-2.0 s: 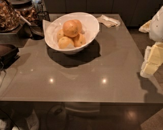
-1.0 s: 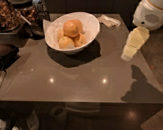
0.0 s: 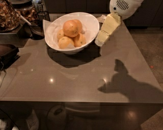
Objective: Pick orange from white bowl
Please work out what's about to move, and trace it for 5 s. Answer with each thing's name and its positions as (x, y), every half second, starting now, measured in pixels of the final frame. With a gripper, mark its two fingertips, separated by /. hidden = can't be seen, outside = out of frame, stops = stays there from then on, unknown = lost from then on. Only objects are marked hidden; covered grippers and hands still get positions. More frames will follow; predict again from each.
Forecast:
robot gripper: (99, 45)/(115, 14) (80, 40)/(104, 14) (71, 37)/(98, 14) (65, 34)/(95, 14) (58, 30)/(89, 14) (56, 29)/(88, 14) (54, 28)/(86, 16) (52, 24)/(84, 14) (52, 22)/(84, 13) (55, 26)/(84, 18) (55, 29)/(84, 21)

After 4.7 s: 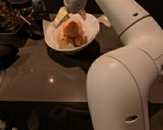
large orange: (71, 29) (71, 29) (71, 29) (71, 29) (70, 29) (70, 27) (70, 22) (67, 24) (69, 26) (72, 29) (73, 33)
robot gripper: (56, 27)/(84, 20) (55, 30)/(83, 22) (55, 33)/(82, 24) (60, 33)/(79, 25) (62, 33)/(78, 25) (62, 31)/(78, 23) (62, 25)/(78, 17) (59, 27)/(75, 19) (61, 29)/(78, 21) (63, 31)/(81, 23) (63, 36)/(83, 29)

